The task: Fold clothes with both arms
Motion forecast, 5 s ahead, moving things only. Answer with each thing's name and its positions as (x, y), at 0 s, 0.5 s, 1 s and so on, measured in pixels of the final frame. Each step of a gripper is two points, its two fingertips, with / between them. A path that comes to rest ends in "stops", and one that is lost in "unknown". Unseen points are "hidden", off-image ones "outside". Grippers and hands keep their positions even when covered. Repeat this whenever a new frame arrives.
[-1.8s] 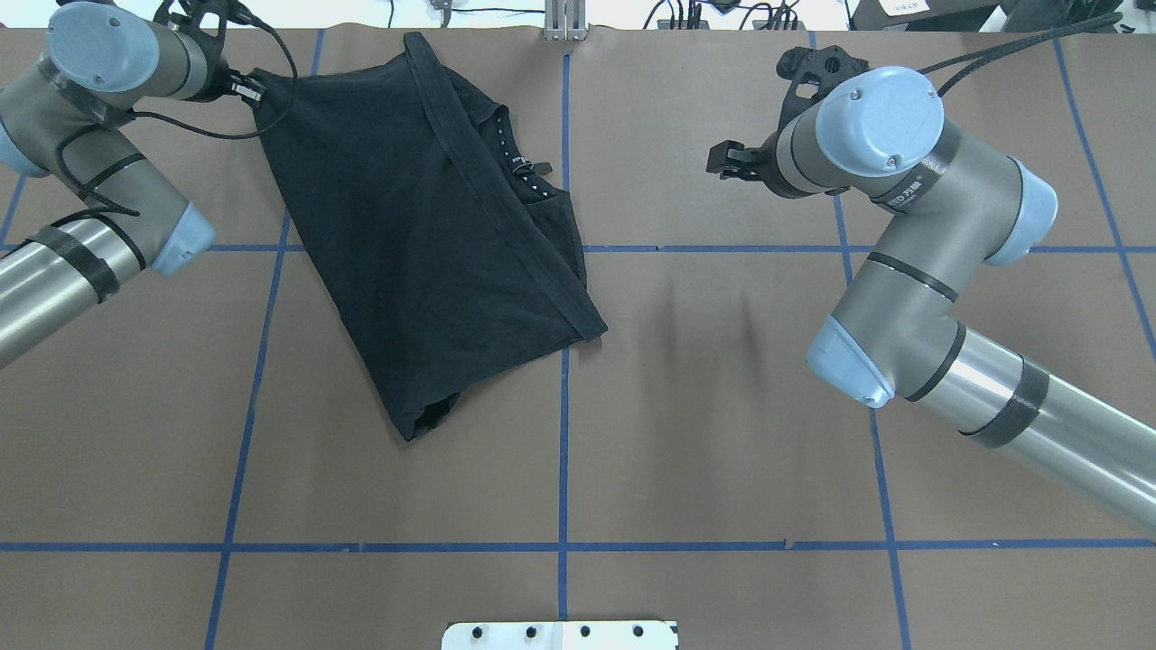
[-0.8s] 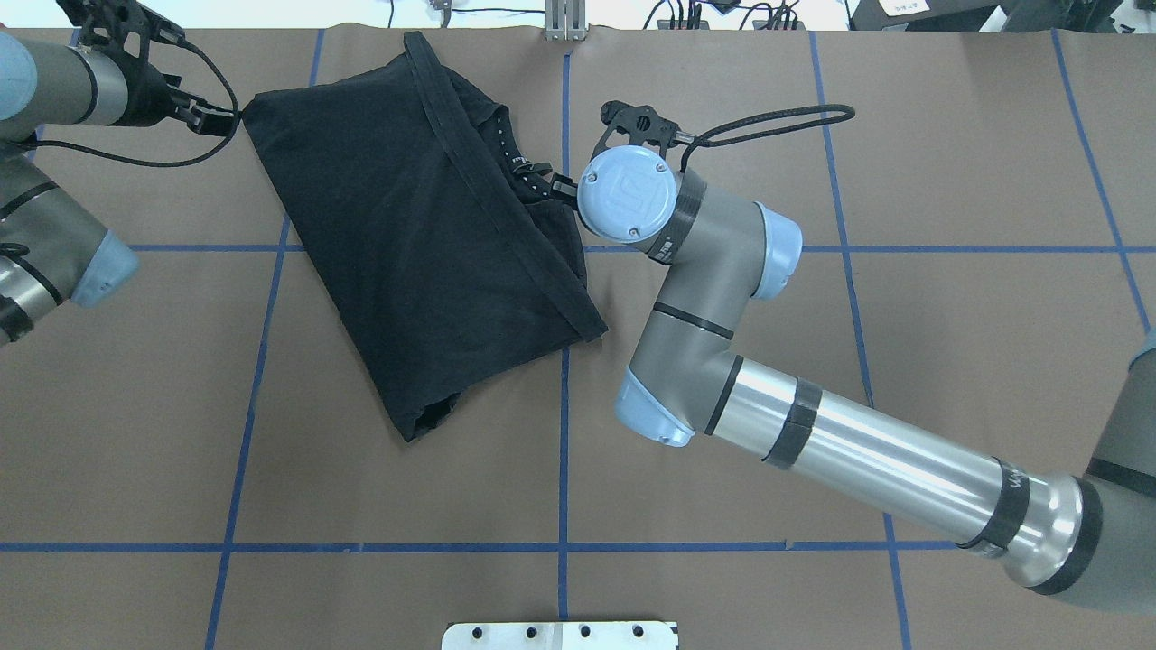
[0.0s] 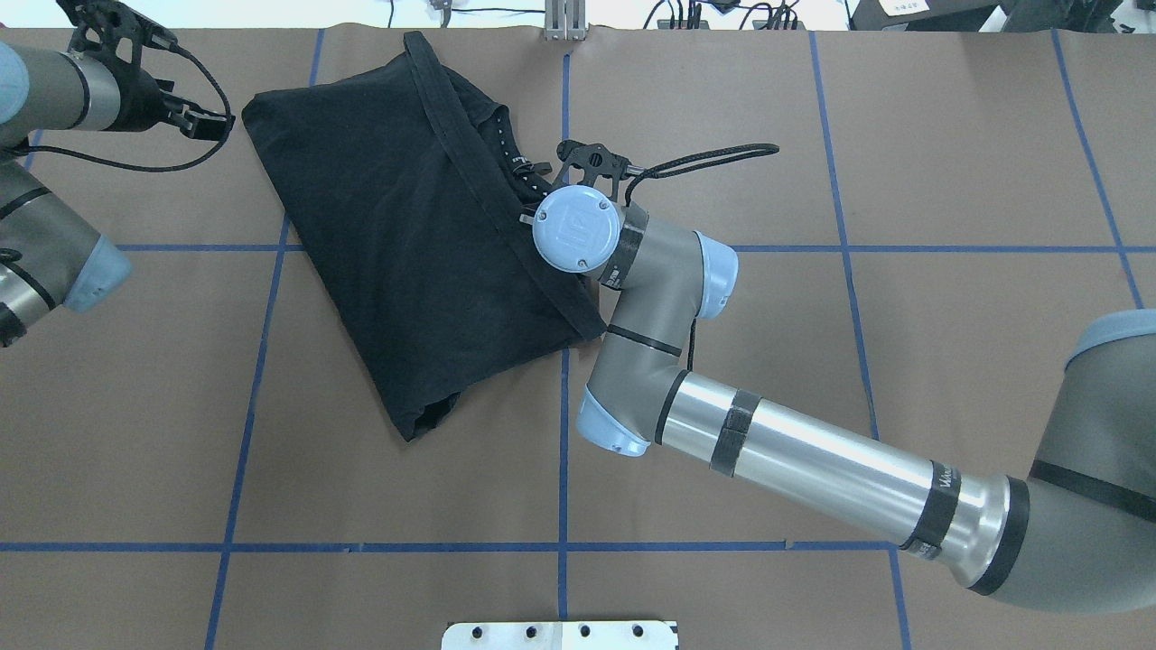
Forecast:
black garment: (428, 229) (428, 229) (428, 229) (439, 240) (478, 287) (498, 310) (504, 315) stops
robot's right gripper: (552, 230)/(588, 241) (558, 235)/(586, 243) (564, 241)/(575, 244) (580, 251)/(581, 251) (607, 347)/(608, 347) (620, 392)/(621, 392) (629, 393)/(631, 393) (608, 350)/(654, 358) (543, 289)/(609, 298) (541, 282)/(601, 285) (553, 294)/(611, 291)

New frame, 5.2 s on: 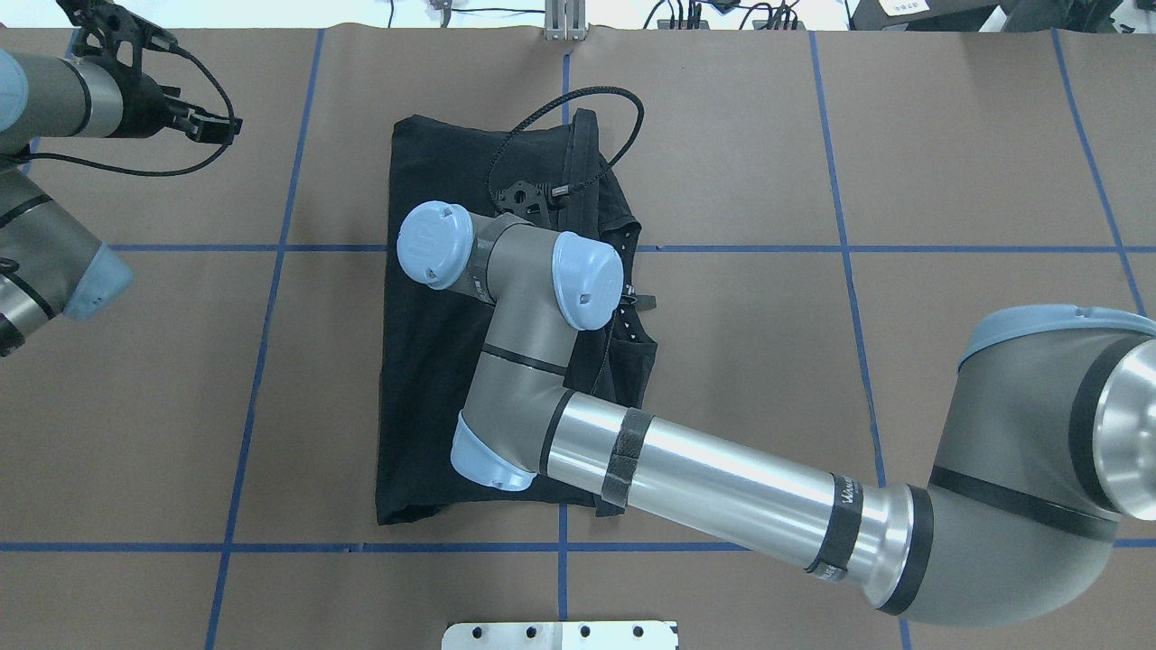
robot's right gripper: (559, 297)/(616, 292) (568, 300)/(625, 293) (588, 297)/(644, 286) (664, 288)/(723, 272) (658, 279)/(721, 263) (570, 350)/(638, 333) (553, 442)/(623, 417) (567, 483)/(632, 451) (584, 479)/(639, 444) (608, 469)/(638, 447) (623, 458)/(623, 458)

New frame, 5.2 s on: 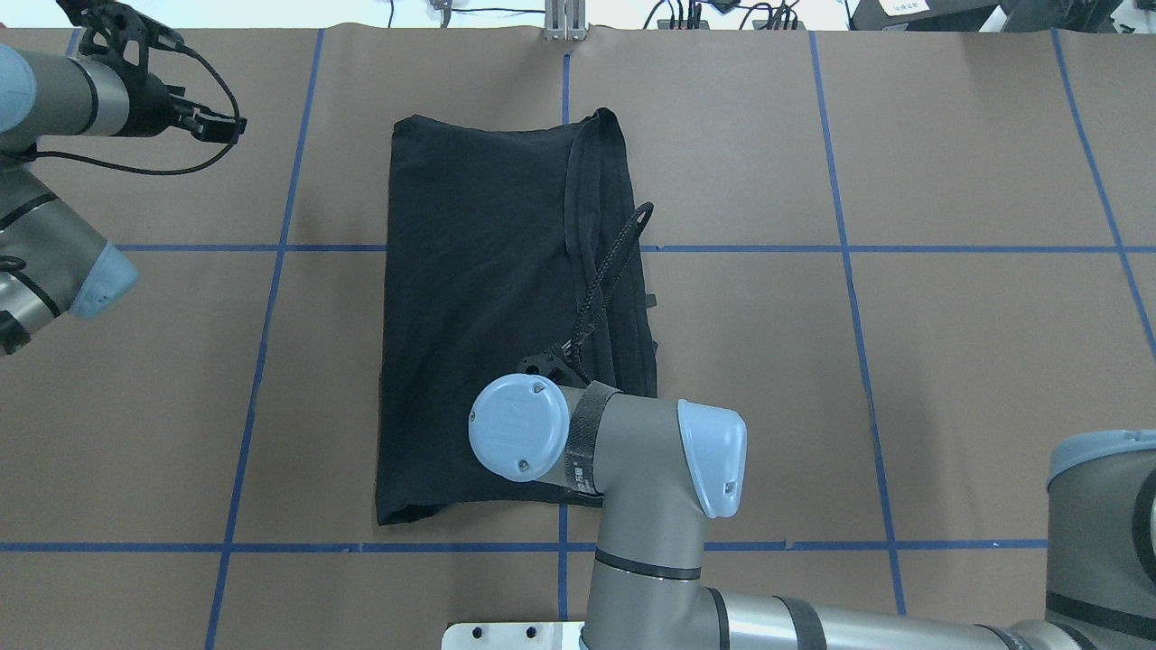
robot's right gripper: (623, 458)/(623, 458) (668, 462)/(668, 462) (669, 471)/(669, 471) (596, 460)/(644, 433) (576, 470)/(636, 434) (597, 466)/(620, 452) (602, 461)/(625, 447) (615, 458)/(618, 456) (625, 461)/(625, 461) (656, 457)/(656, 457) (639, 408)/(639, 408)

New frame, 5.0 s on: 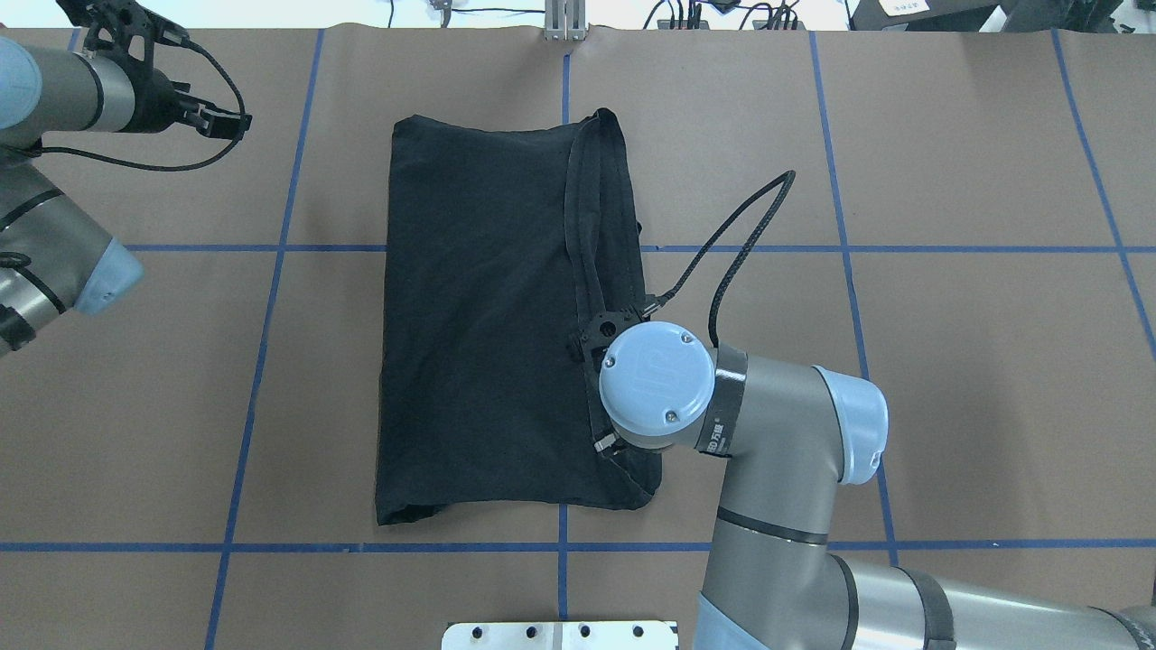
robot's left gripper: (195, 92)/(253, 121) (240, 117)/(299, 131) (301, 269)/(365, 272) (340, 406)/(406, 406) (349, 463)/(415, 467) (362, 481)/(418, 486) (367, 490)/(418, 495) (376, 493)/(414, 496) (395, 493)/(399, 493) stops
robot's right gripper: (641, 415)/(641, 415) (627, 358)/(669, 354) (653, 324)/(731, 330) (659, 317)/(737, 324) (657, 318)/(735, 323) (656, 317)/(734, 322) (655, 316)/(732, 321) (655, 316)/(732, 321) (655, 323)/(732, 329) (626, 342)/(696, 353) (612, 370)/(676, 382)

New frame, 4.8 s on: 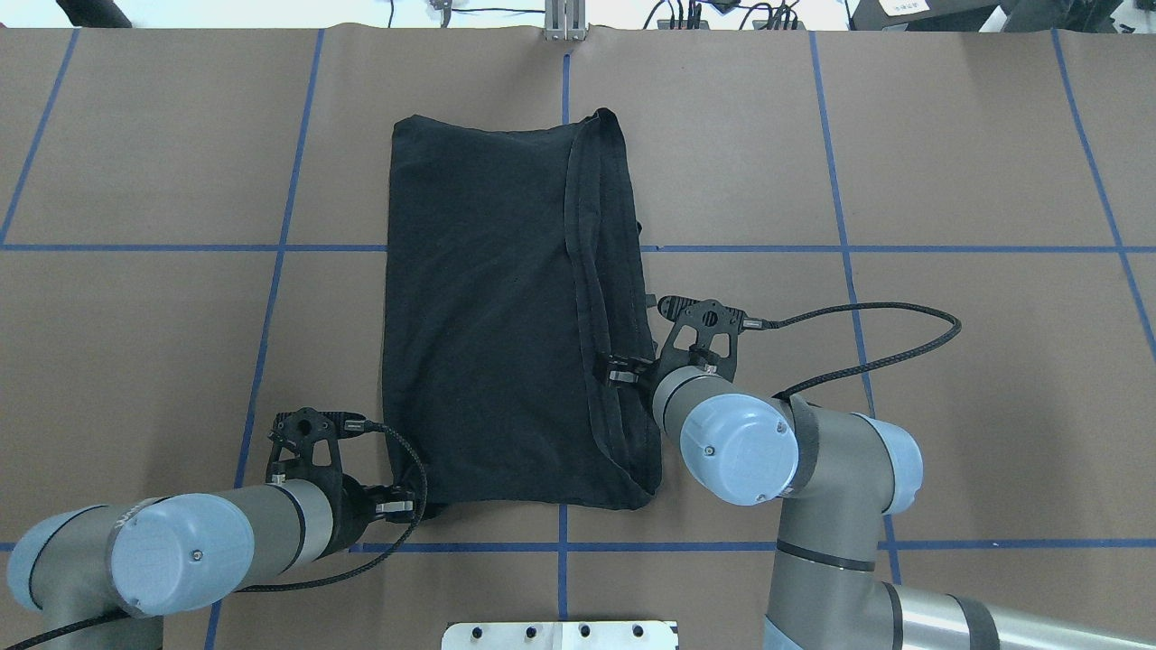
black garment: (513, 316) (513, 316) (513, 316) (513, 316) (513, 316) (513, 316) (516, 334) (521, 372) (520, 396) (524, 329) (524, 306)
robot's left gripper: (402, 491)/(403, 491) (402, 491)/(403, 491) (401, 491)/(402, 491) (401, 491)/(402, 491) (403, 491)/(403, 491) (403, 491)/(404, 491) (406, 490)/(407, 490) (401, 509)/(403, 509) (379, 490)/(380, 490) (406, 385)/(408, 385) (392, 294)/(393, 294)
robot's right gripper: (614, 360)/(679, 372) (609, 391)/(666, 402) (610, 421)/(655, 430) (612, 428)/(645, 434) (611, 429)/(639, 435) (616, 431)/(623, 432) (617, 429)/(621, 429) (622, 459)/(626, 460) (637, 454)/(641, 455) (639, 362)/(643, 363) (625, 281)/(629, 282)

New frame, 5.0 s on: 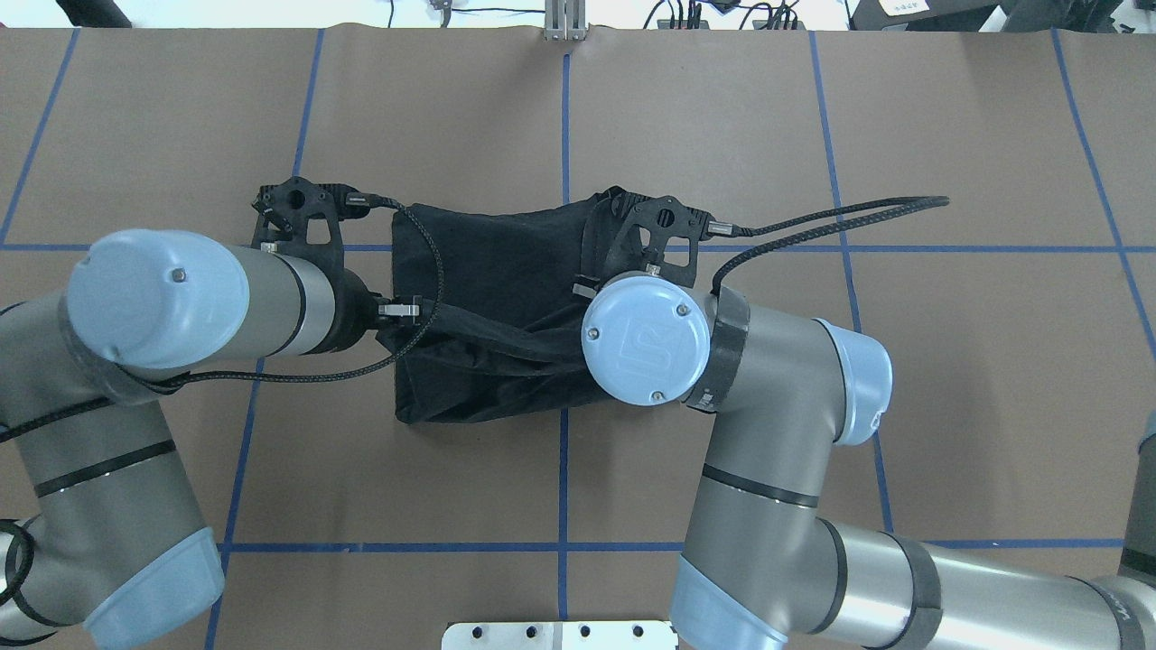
black garment: (524, 307) (523, 299) (522, 291) (527, 280) (527, 275) (527, 273) (527, 273) (528, 269) (529, 255) stops
robot's left gripper: (394, 302)/(395, 302) (379, 236)/(380, 236) (384, 196)/(385, 196) (396, 173)/(403, 174) (349, 138)/(414, 153) (292, 117)/(357, 146) (267, 109)/(330, 144) (262, 103)/(327, 138) (250, 108)/(315, 143) (238, 116)/(303, 151) (145, 127)/(214, 164)
robot's right gripper: (627, 287)/(631, 288) (591, 234)/(594, 235) (595, 210)/(598, 211) (599, 187)/(612, 190) (548, 141)/(614, 156) (490, 212)/(560, 226) (478, 252)/(520, 258) (515, 202)/(516, 202) (576, 98)/(576, 98) (578, 91)/(581, 92) (660, 132)/(714, 139)

